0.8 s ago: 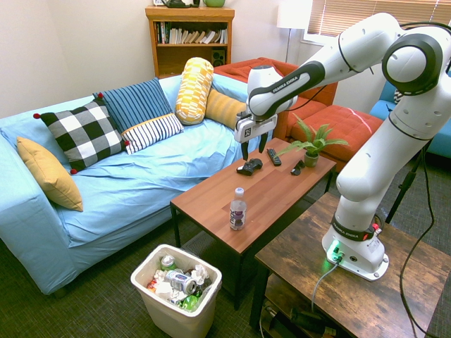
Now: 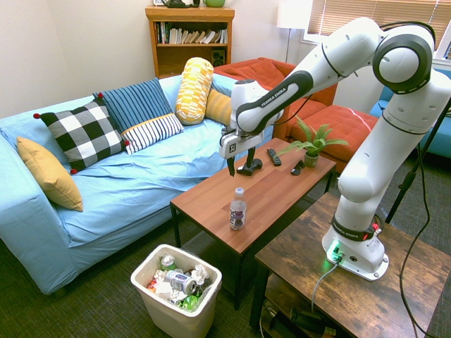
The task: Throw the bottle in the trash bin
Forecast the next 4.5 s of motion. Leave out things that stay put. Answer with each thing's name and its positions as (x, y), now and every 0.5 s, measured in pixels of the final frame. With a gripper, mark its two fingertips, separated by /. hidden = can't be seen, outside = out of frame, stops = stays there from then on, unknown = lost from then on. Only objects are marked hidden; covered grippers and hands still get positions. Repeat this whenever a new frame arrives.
clear plastic water bottle: (238, 210) (238, 210) (238, 210) (239, 209) (240, 209) (214, 221) (188, 232) (167, 246) (165, 260) (159, 265)
robot gripper: (233, 176)/(248, 168) (232, 192)/(248, 182) (233, 201)/(247, 192) (235, 201)/(246, 194) (237, 201)/(245, 196) (211, 215)/(218, 209) (185, 229)/(192, 223) (164, 245)/(170, 238) (161, 258)/(169, 248) (158, 260)/(169, 245)

